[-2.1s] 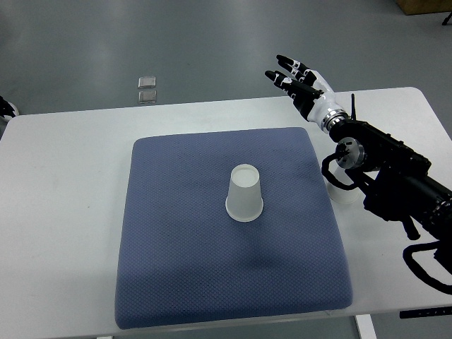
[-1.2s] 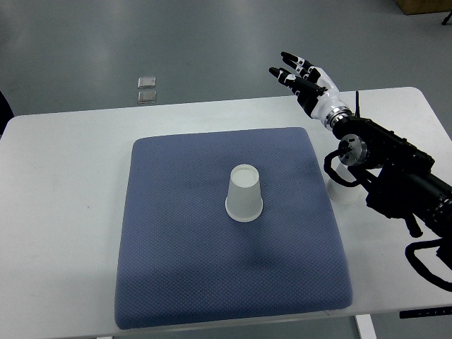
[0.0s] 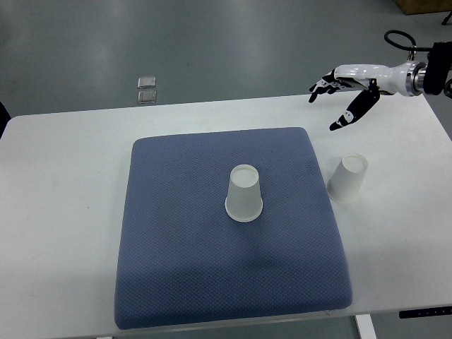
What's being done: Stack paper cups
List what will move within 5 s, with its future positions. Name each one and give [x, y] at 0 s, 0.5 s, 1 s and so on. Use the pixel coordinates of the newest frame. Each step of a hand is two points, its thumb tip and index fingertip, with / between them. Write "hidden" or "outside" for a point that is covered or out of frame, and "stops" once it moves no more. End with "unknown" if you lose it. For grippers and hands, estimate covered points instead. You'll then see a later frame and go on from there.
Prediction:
white and black robot hand: [331, 129]/[310, 101] [357, 157]/[332, 136] [368, 182]/[344, 164] [366, 180]/[348, 164] [366, 172]/[341, 152] [365, 168]/[339, 147] [363, 166]/[337, 145] [363, 168]/[338, 147] [360, 172]/[336, 151] [355, 178]/[331, 158] [352, 184]/[328, 165]

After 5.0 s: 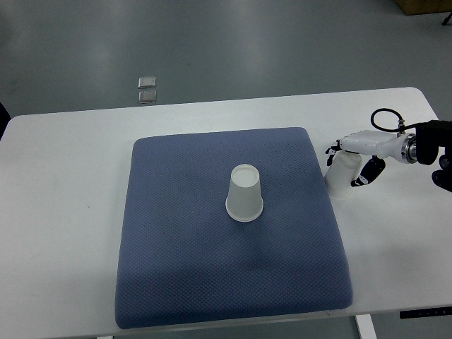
white paper cup: [343, 174] [343, 162] [343, 150] [308, 118] [260, 119] [257, 143] [255, 150] [248, 158] [247, 166] [246, 176] [245, 188]
white and black robot hand: [352, 184]/[328, 165] [352, 171]/[329, 154] [352, 158]/[330, 142] [320, 123]/[293, 110] [275, 123]/[241, 114] [271, 146]/[238, 139] [269, 154]/[237, 146] [262, 162]/[230, 153] [264, 170]/[230, 160] [267, 154]/[233, 138] [270, 121]/[239, 98]

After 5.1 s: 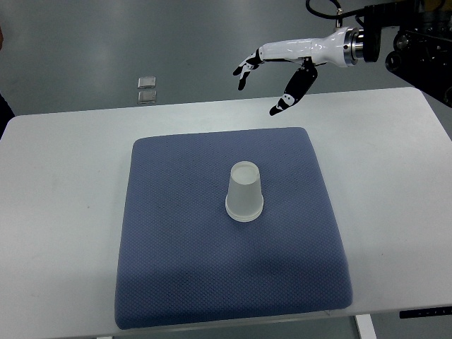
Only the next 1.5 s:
white and black robot hand: [270, 114]/[240, 90] [285, 90]/[275, 69] [299, 67]/[309, 48] [301, 77]/[310, 51]

